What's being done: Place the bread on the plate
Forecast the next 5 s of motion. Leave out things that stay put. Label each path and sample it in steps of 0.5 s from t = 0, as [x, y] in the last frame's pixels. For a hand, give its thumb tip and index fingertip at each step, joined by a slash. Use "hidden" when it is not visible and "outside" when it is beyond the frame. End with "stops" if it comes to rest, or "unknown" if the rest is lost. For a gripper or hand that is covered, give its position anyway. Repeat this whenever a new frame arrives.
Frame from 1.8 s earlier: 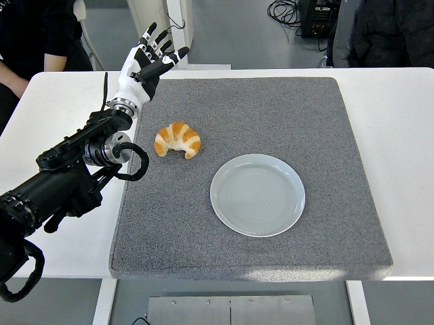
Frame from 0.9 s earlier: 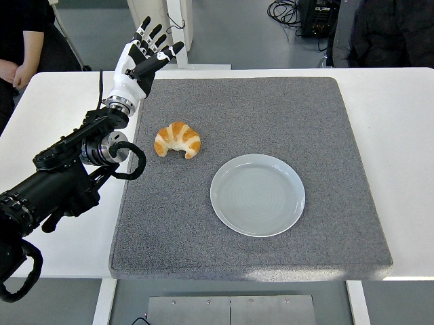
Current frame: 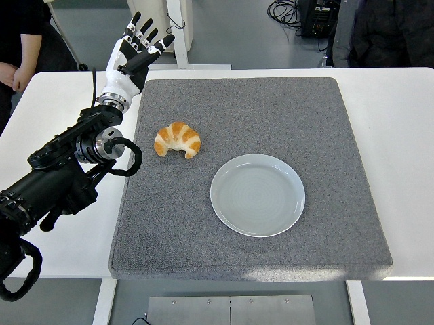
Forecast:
croissant: [178, 139] [178, 139] [178, 139] [178, 139] [178, 139] [178, 139] [179, 139] [179, 139] [181, 135] [183, 127] [183, 116]
white and black robot hand: [173, 37]/[140, 12] [176, 18]/[141, 0] [189, 67]/[171, 25] [188, 115]/[187, 54] [175, 153]/[183, 95] [174, 151]/[182, 95] [184, 151]/[191, 96] [186, 155]/[192, 101] [187, 150]/[193, 114] [189, 140]/[197, 115] [189, 128]/[198, 105]

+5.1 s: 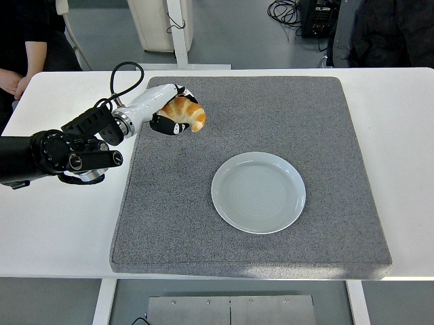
croissant: [182, 113] [177, 61] [179, 39] [244, 57] [291, 104] [293, 160] [270, 172] [254, 181] stops
white and black robot hand: [189, 125]/[197, 102] [184, 75]/[194, 49] [186, 54]/[197, 27] [249, 73]/[266, 47] [290, 117]/[317, 96] [291, 173]/[319, 156] [268, 184]/[294, 168] [253, 193]/[277, 178] [252, 194]/[276, 178] [254, 193]/[281, 171] [257, 193]/[287, 163]

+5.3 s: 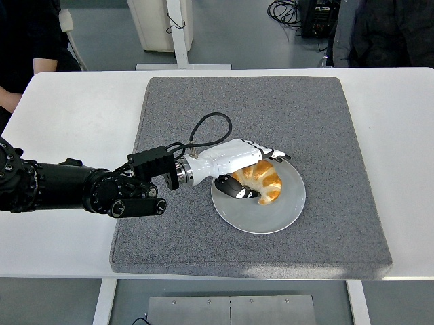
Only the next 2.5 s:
white and black robot hand: [259, 194]/[290, 158] [270, 175]/[296, 115] [270, 103]/[266, 52] [253, 30]/[221, 0] [198, 2]/[160, 0] [170, 11]/[138, 0]

